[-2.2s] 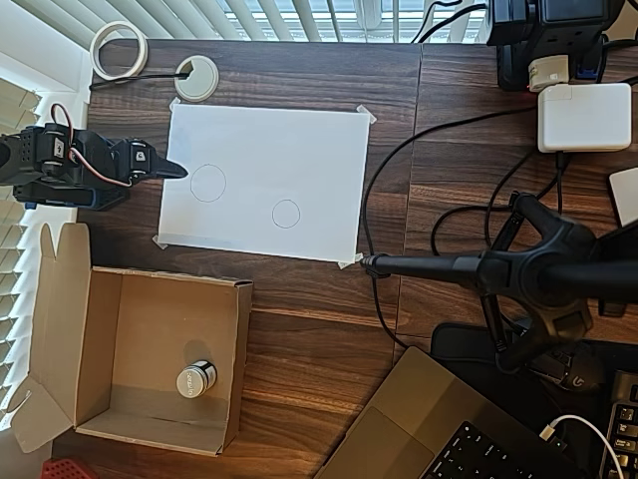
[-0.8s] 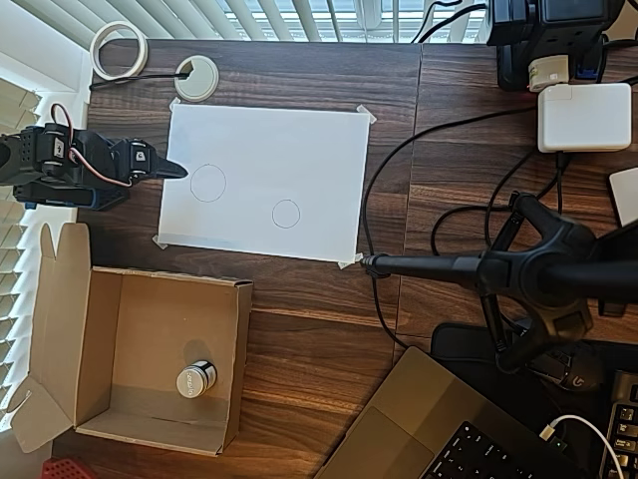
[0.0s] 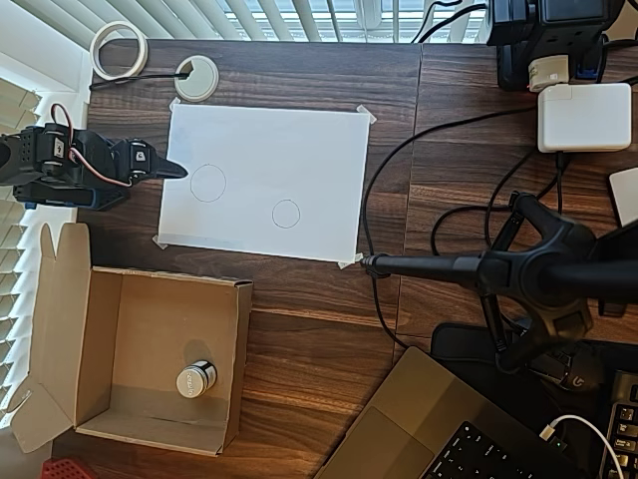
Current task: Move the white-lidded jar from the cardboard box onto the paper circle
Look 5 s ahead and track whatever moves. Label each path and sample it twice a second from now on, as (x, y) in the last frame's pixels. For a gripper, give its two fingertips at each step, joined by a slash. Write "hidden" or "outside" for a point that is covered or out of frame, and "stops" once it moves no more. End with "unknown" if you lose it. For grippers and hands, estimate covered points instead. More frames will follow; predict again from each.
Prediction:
black robot gripper: (187, 173)/(185, 176) (195, 169)/(186, 176) (203, 166)/(186, 176) (204, 202)/(186, 222) (198, 258)/(176, 285) (176, 368)/(143, 388) (194, 376)/(158, 398) (203, 374)/(167, 399) (212, 372)/(175, 399) (216, 374)/(182, 399) (212, 381)/(185, 399)

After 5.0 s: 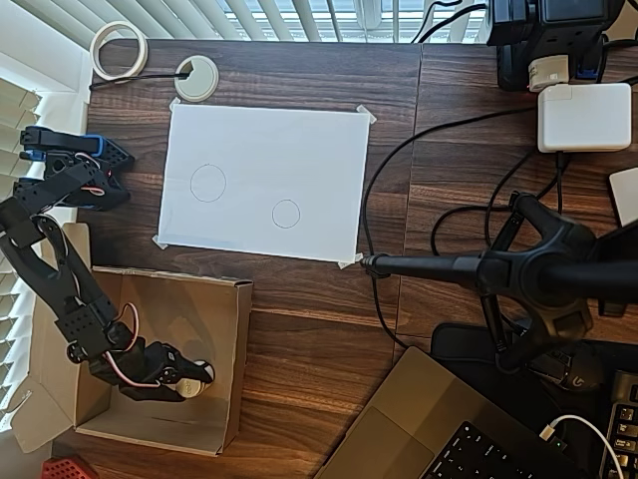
white-lidded jar: (194, 379) (182, 364) (182, 363) (182, 362) (177, 362) (172, 359) (172, 359) (172, 359) (172, 359) (173, 362) (174, 367)
black robot gripper: (212, 381)/(185, 399) (208, 384)/(187, 397) (207, 370)/(180, 389) (205, 356)/(172, 381) (198, 369)/(174, 387) (194, 372)/(165, 394) (193, 357)/(155, 390) (191, 350)/(154, 382) (188, 351)/(153, 381) (187, 355)/(153, 382) (187, 361)/(155, 386)

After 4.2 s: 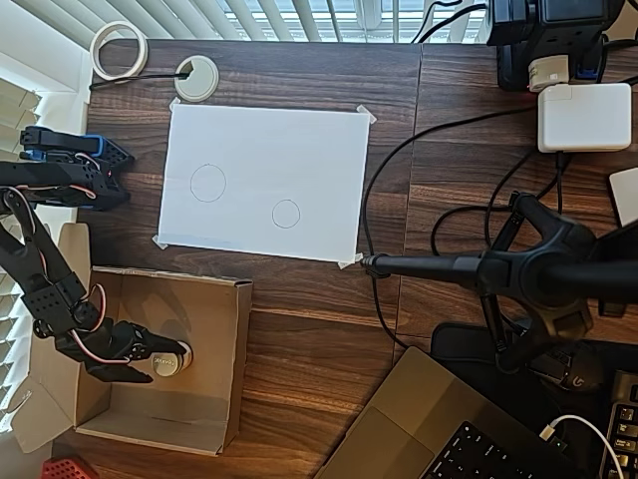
white-lidded jar: (172, 359) (173, 364) (174, 369) (209, 317) (256, 240) (274, 217) (276, 214) (280, 212) stops
black robot gripper: (186, 351)/(153, 380) (187, 357)/(154, 384) (187, 363)/(155, 388) (218, 305)/(191, 340) (265, 223)/(251, 261) (282, 199)/(274, 235) (284, 196)/(277, 231) (288, 194)/(282, 230) (291, 192)/(285, 231) (266, 184)/(256, 226) (219, 179)/(215, 190)

